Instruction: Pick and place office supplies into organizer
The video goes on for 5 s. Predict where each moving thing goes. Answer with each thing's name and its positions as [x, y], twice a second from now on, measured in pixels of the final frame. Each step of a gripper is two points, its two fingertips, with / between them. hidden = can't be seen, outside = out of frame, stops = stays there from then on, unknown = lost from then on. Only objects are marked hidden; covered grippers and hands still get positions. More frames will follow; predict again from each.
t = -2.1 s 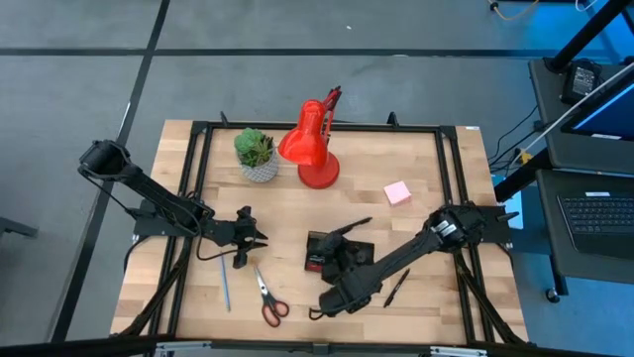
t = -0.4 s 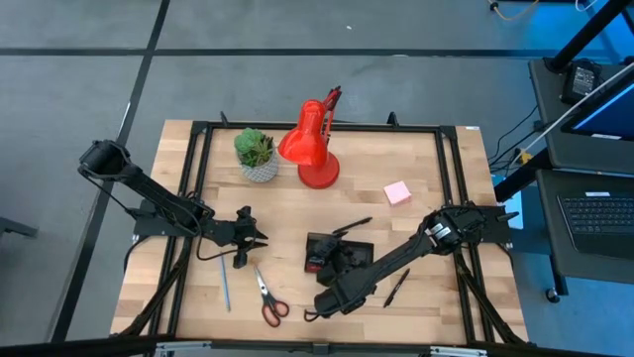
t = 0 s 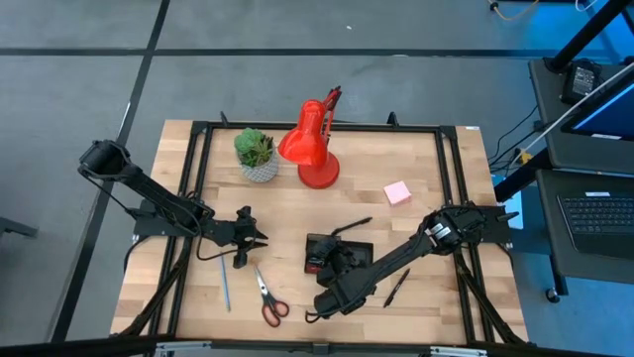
robot's right gripper: [334, 239]/[330, 237] [334, 239]/[330, 236] [336, 242]/[332, 238] [332, 250]/[326, 243] [339, 266]/[334, 255] [355, 256]/[351, 244] [364, 242]/[362, 230] [366, 229]/[365, 219] [369, 214]/[369, 204] [367, 218]/[367, 208] [364, 221]/[364, 212]

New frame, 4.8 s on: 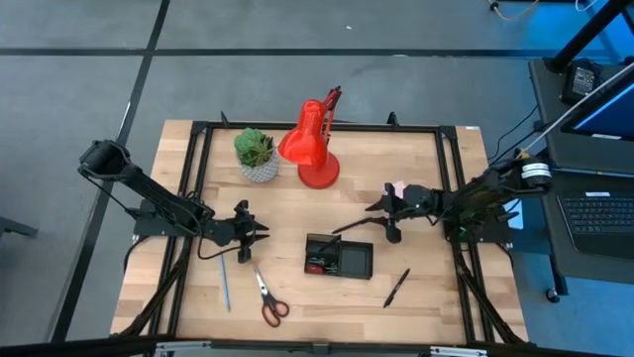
slim black pen: [352, 225] [352, 225] [352, 225] [352, 225] [351, 224] [351, 220] [350, 216] [350, 215] [346, 209] [343, 197] [328, 206]
robot's right gripper: [365, 220]/[365, 211] [364, 225]/[364, 216] [364, 226]/[363, 216] [365, 225]/[364, 216] [366, 224]/[365, 218] [365, 220]/[365, 218] [364, 219]/[364, 216] [362, 218]/[362, 215] [358, 213]/[358, 211] [354, 203]/[354, 200] [341, 209]/[341, 206]

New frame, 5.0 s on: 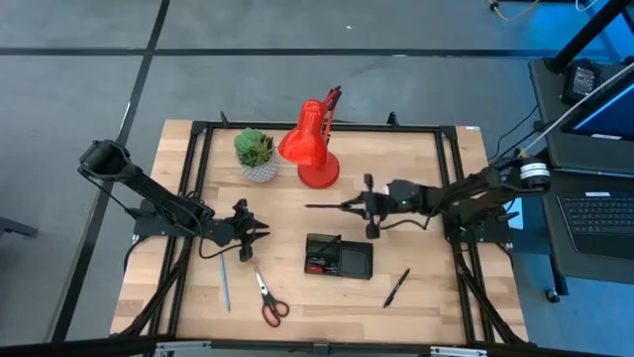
slim black pen: [328, 206] [331, 210] [335, 214] [330, 236] [326, 244] stops
robot's right gripper: [341, 209]/[341, 206] [350, 204]/[349, 201] [353, 216]/[352, 213] [351, 235]/[349, 232] [346, 245]/[345, 242] [344, 247]/[342, 244] [345, 248]/[341, 243] [351, 246]/[346, 239] [372, 237]/[370, 228] [387, 251]/[386, 242] [398, 254]/[398, 246]

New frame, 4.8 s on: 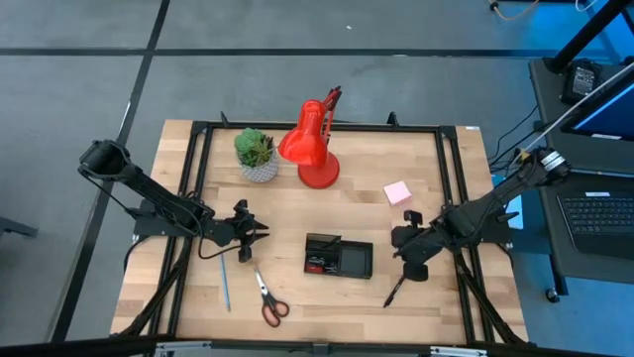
robot's right gripper: [394, 255]/[394, 246] [405, 266]/[404, 257] [405, 273]/[404, 265] [405, 284]/[404, 276] stops

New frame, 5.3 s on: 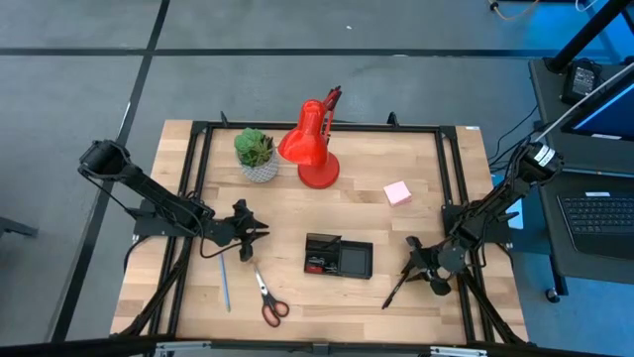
black pen with clip: [395, 290] [395, 290] [396, 290] [391, 284] [389, 283] [385, 285] [377, 298] [352, 284] [318, 263] [295, 250] [288, 248]
robot's left gripper: [269, 228]/[270, 233] [269, 225]/[270, 230] [269, 225]/[270, 230] [269, 225]/[270, 230] [269, 225]/[270, 230] [269, 225]/[270, 230] [270, 228]/[271, 233] [280, 227]/[279, 237] [283, 226]/[282, 240] [293, 237]/[291, 251] [296, 238]/[294, 252]
robot's right gripper: [406, 282]/[401, 274] [407, 279]/[403, 271] [405, 278]/[401, 271] [402, 277]/[399, 273] [400, 277]/[399, 275] [396, 281]/[395, 279] [388, 293]/[387, 291] [364, 280]/[363, 278] [335, 255]/[334, 253] [306, 248]/[305, 245] [302, 247]/[302, 244]

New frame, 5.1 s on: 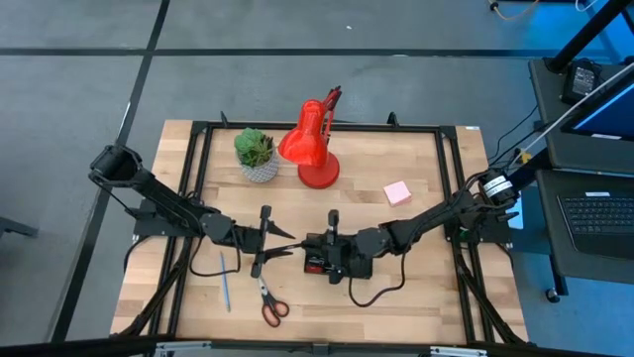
black pen with clip: [286, 248] [285, 245] [285, 244] [286, 244] [290, 240] [302, 239] [313, 241] [320, 244] stops
robot's left gripper: [295, 238]/[294, 252] [295, 242]/[294, 247] [295, 242]/[294, 245] [295, 243]/[294, 246] [297, 237]/[297, 239] [305, 237]/[305, 239] [314, 240]/[314, 242] [322, 242]/[321, 244] [321, 245]/[320, 248] [322, 243]/[321, 249] [322, 239]/[321, 245]
robot's right gripper: [302, 246]/[302, 244] [302, 246]/[302, 243] [302, 247]/[302, 243] [303, 250]/[303, 235] [327, 252]/[332, 235] [331, 250]/[336, 234] stops

